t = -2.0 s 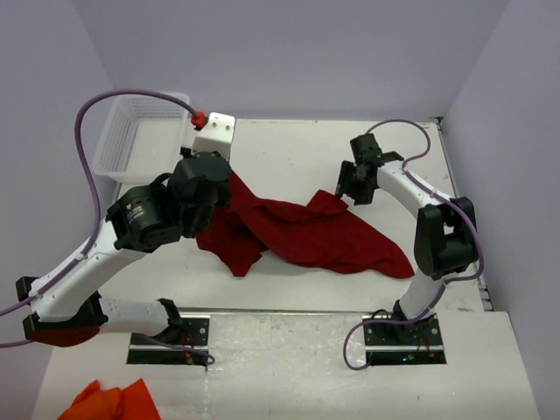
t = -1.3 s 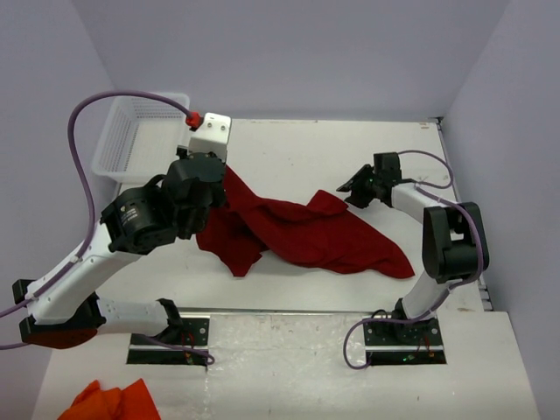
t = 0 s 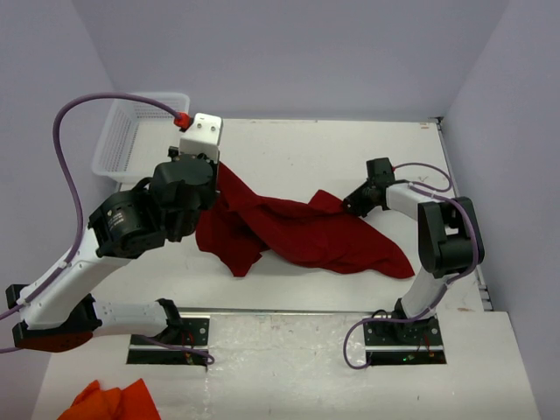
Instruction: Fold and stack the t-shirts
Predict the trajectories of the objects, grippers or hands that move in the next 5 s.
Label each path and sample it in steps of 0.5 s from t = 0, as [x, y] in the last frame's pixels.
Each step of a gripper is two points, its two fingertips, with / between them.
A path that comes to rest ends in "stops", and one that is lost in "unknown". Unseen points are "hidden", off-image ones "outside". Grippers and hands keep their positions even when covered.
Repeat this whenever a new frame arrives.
dark red t-shirt: [293, 230] [294, 231] [314, 212] [269, 177] [263, 229] [304, 261] [300, 237] [319, 144] [302, 164] [318, 180] [335, 195]
robot's left gripper: [207, 159]/[207, 159] [209, 162]/[209, 162] [220, 163]/[220, 163] [150, 112]/[150, 112] [97, 71]/[97, 71] [251, 146]/[251, 146] [243, 131]/[243, 131] [220, 51]/[220, 51] [60, 27]/[60, 27] [261, 94]/[261, 94] [253, 132]/[253, 132]
robot's right gripper: [342, 206]/[345, 209] [344, 204]/[344, 204] [377, 131]/[377, 131] [453, 114]/[453, 114] [487, 152]/[487, 152] [385, 163]/[385, 163] [396, 139]/[396, 139] [452, 88]/[452, 88] outside [446, 108]/[446, 108] [433, 130]/[433, 130]

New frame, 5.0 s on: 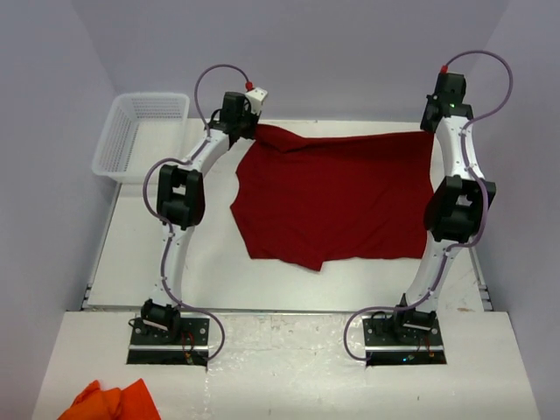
dark red t-shirt: [336, 196] [320, 145] [300, 152] [312, 239] [323, 215] [324, 210] [331, 200] [314, 175] [271, 146] [299, 137] [289, 83]
robot's left gripper: [254, 130]/[254, 130] [253, 64]/[253, 64] [52, 30]/[52, 30] [259, 112]/[259, 112] [246, 140]/[246, 140] [249, 120]/[249, 120] [256, 94]/[256, 94] [230, 73]/[230, 73] [164, 29]/[164, 29] outside [196, 29]/[196, 29]
robot's right gripper: [433, 128]/[433, 128] [416, 84]/[416, 84] outside [399, 127]/[399, 127] [416, 141]/[416, 141] [416, 126]/[416, 126] [429, 102]/[429, 102] [409, 89]/[409, 89] [438, 71]/[438, 71] [449, 20]/[449, 20] [398, 39]/[398, 39]

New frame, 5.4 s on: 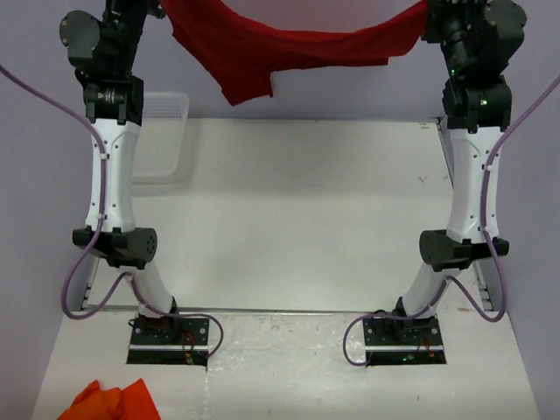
dark red t-shirt: [281, 44] [296, 118] [288, 197] [286, 211] stops
robot's left gripper: outside [258, 189]/[258, 189] [217, 203]/[217, 203] [207, 224]/[207, 224] [207, 225]/[207, 225] [212, 220]/[212, 220] [215, 214]/[215, 214] [212, 208]/[214, 208] [215, 199]/[246, 199] [195, 232]/[226, 227] [195, 253]/[220, 242]
robot's right gripper: outside [362, 177]/[362, 177] [386, 203]/[386, 203] [396, 220]/[396, 220] [398, 227]/[398, 227] [392, 228]/[392, 228] [388, 224]/[388, 224] [387, 222]/[387, 222] [385, 219]/[385, 219] [374, 205]/[396, 212] [298, 215]/[316, 212]

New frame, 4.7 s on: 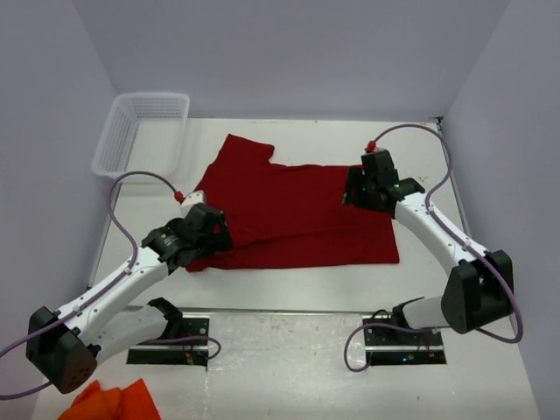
robot's left gripper: [196, 249]/[226, 241] [207, 252]/[207, 252] [202, 261]/[215, 257] [191, 259]/[207, 252] [190, 260]/[197, 257] [190, 254]/[190, 254] [171, 254]/[194, 241] [190, 234]/[208, 227] [227, 238]/[241, 234] [220, 235]/[235, 230] [223, 238]/[235, 234]
robot's right gripper: [343, 200]/[363, 204] [298, 217]/[304, 216] [305, 226]/[314, 225] [309, 228]/[318, 226] [311, 228]/[320, 226] [311, 230]/[319, 227] [312, 232]/[320, 230] [310, 232]/[319, 230] [317, 227]/[327, 226] stops

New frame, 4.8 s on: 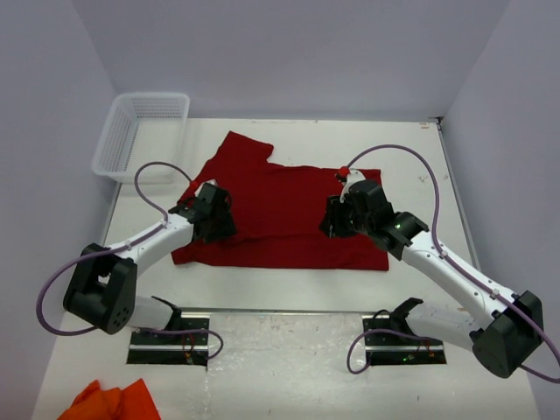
robot's left gripper: [220, 236]/[234, 232] [228, 237]/[234, 235] [235, 219]/[235, 219] [241, 183]/[268, 180] [240, 185]/[258, 185] [245, 208]/[254, 208] [237, 210]/[245, 209] [242, 213]/[242, 213] [249, 200]/[252, 199] [221, 197]/[250, 193] [219, 233]/[219, 233]
robot's right gripper: [320, 226]/[330, 224] [320, 226]/[330, 224] [317, 229]/[327, 227] [313, 230]/[322, 229] [316, 231]/[326, 230] [323, 228]/[334, 227] [325, 228]/[335, 226] [325, 228]/[335, 227] [323, 231]/[333, 229] [324, 234]/[335, 233] [321, 245]/[321, 245]

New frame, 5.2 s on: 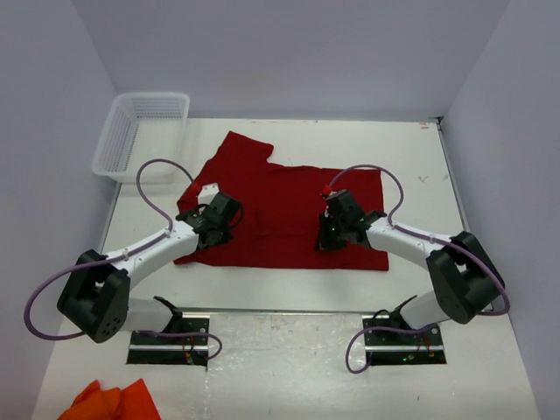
dark red t-shirt: [278, 211] [278, 211] [279, 212] [280, 221] [281, 227] [282, 228] [280, 230] [276, 232] stops
robot's left gripper: [219, 237]/[219, 237] [211, 247]/[211, 247] [208, 251]/[208, 251] [203, 264]/[203, 264] [204, 265]/[204, 265] [212, 248]/[212, 248] [214, 250]/[214, 250] [208, 260]/[208, 260] [228, 188]/[228, 188] [250, 157]/[251, 157] [247, 152]/[248, 151]
robot's right gripper: [315, 247]/[315, 247] [313, 252]/[313, 252] [314, 255]/[314, 255] [315, 266]/[315, 266] [315, 274]/[315, 274] [317, 275]/[317, 275] [314, 260]/[314, 260] [314, 242]/[314, 242] [348, 182]/[365, 188] [369, 191]/[385, 196] [370, 188]/[386, 193]

